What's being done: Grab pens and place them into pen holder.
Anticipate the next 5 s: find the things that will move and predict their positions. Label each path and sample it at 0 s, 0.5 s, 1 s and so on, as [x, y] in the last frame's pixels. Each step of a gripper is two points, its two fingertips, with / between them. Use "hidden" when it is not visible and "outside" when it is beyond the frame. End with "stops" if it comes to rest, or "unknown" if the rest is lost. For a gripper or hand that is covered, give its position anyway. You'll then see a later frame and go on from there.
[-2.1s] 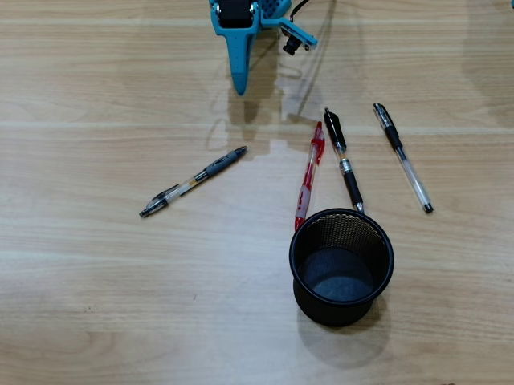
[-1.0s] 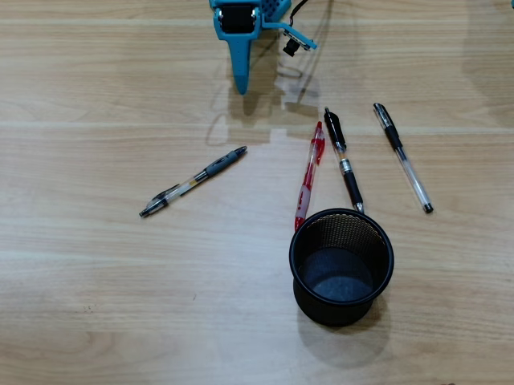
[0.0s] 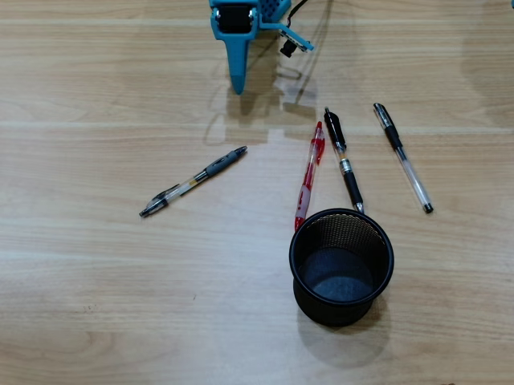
blue robot gripper: [238, 94]/[239, 91] [232, 87]/[234, 85] [224, 96]/[227, 94] [214, 128]/[218, 128] [209, 134]/[213, 134] [204, 140]/[208, 141] [198, 146]/[202, 148] [188, 145]/[202, 154] [178, 144]/[201, 161] [171, 145]/[202, 169] [177, 154]/[206, 181]

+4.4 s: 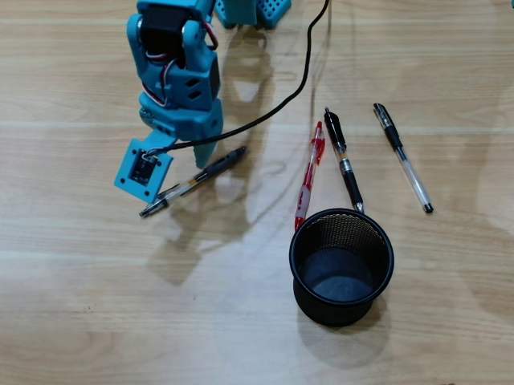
clear pen with gray grip: [194, 181] [194, 181] [194, 181] [197, 185] [204, 189] [222, 178] [261, 173] [358, 197] [358, 241] [342, 260] [330, 274]
blue robot gripper: [170, 143]/[201, 167] [176, 152]/[205, 179] [182, 162]/[210, 191] [192, 175]/[211, 195] [205, 184]/[214, 193] [220, 172]/[237, 182] [256, 171]/[279, 178] [350, 211]/[371, 205] [351, 248]/[372, 243] [349, 248]/[365, 245] [339, 227]/[351, 225]

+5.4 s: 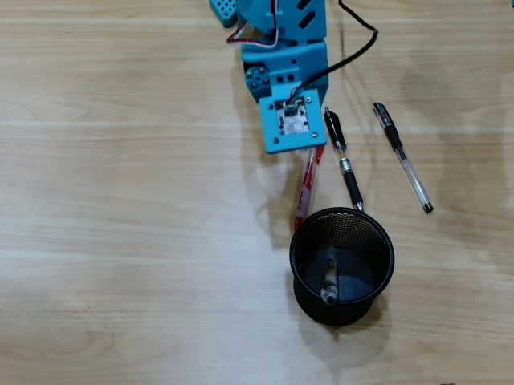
red pen: [309, 177] [309, 177] [309, 177] [309, 177] [309, 177] hidden hidden [292, 147] [291, 130] [314, 146] [341, 210]
blue robot gripper: [305, 143]/[315, 142] [311, 145]/[320, 144] [312, 156]/[326, 154] [287, 163]/[328, 158] [284, 169]/[326, 166] [294, 172]/[324, 170] [312, 172]/[321, 172] [288, 143]/[297, 143] [286, 129]/[300, 130] [308, 151]/[327, 148] [333, 220]/[354, 215]

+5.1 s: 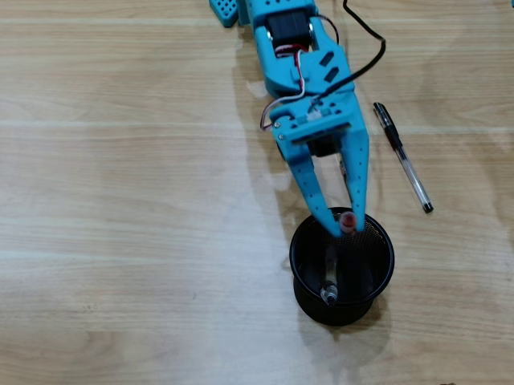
red pen: [346, 225] [353, 230] [349, 264] [346, 285] stops
black pen with silver band: [345, 161] hidden hidden [345, 161] [345, 161] [345, 161] [345, 161] [345, 161] [351, 162] [358, 162] [365, 163]
blue robot gripper: [337, 236]/[359, 230] [342, 243]/[364, 237] [355, 244]/[376, 237] [366, 223]/[377, 222] [360, 171]/[369, 169] [366, 143]/[374, 141] [350, 152]/[373, 142] [319, 162]/[368, 144] [331, 161]/[367, 147] [343, 159]/[367, 150] [356, 158]/[366, 153]

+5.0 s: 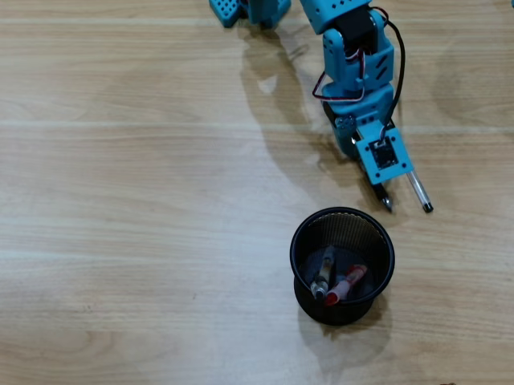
black pen with silver band: [365, 163] [361, 163] [356, 157] [346, 143] [361, 180] [364, 222] [365, 266] [365, 275] stops
blue robot gripper: [356, 158]/[366, 153] [348, 160]/[363, 155] [339, 158]/[359, 151] [331, 152]/[355, 143] [347, 199]/[371, 191] [346, 232]/[372, 224] [328, 238]/[373, 223] [388, 221]/[404, 217] [428, 180]/[436, 179] [444, 145]/[454, 141] [405, 152]/[427, 138]

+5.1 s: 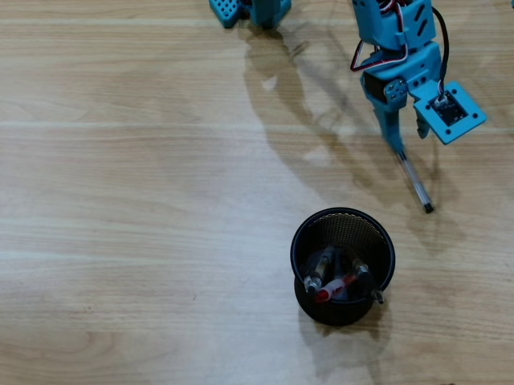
clear capped pen with black grip: [403, 157] [403, 157] [403, 157] [403, 157] [415, 153] [413, 154] [394, 174] [362, 150] [363, 184] [359, 217] [351, 277]
blue robot gripper: [400, 153]/[423, 137] [379, 164]/[416, 144] [381, 161]/[416, 144] [393, 168]/[425, 151] [412, 161]/[423, 155] [411, 162]/[420, 156] [388, 181]/[401, 175] [348, 157]/[369, 145] [351, 196]/[374, 188] [349, 226]/[370, 220] [331, 234]/[368, 221]

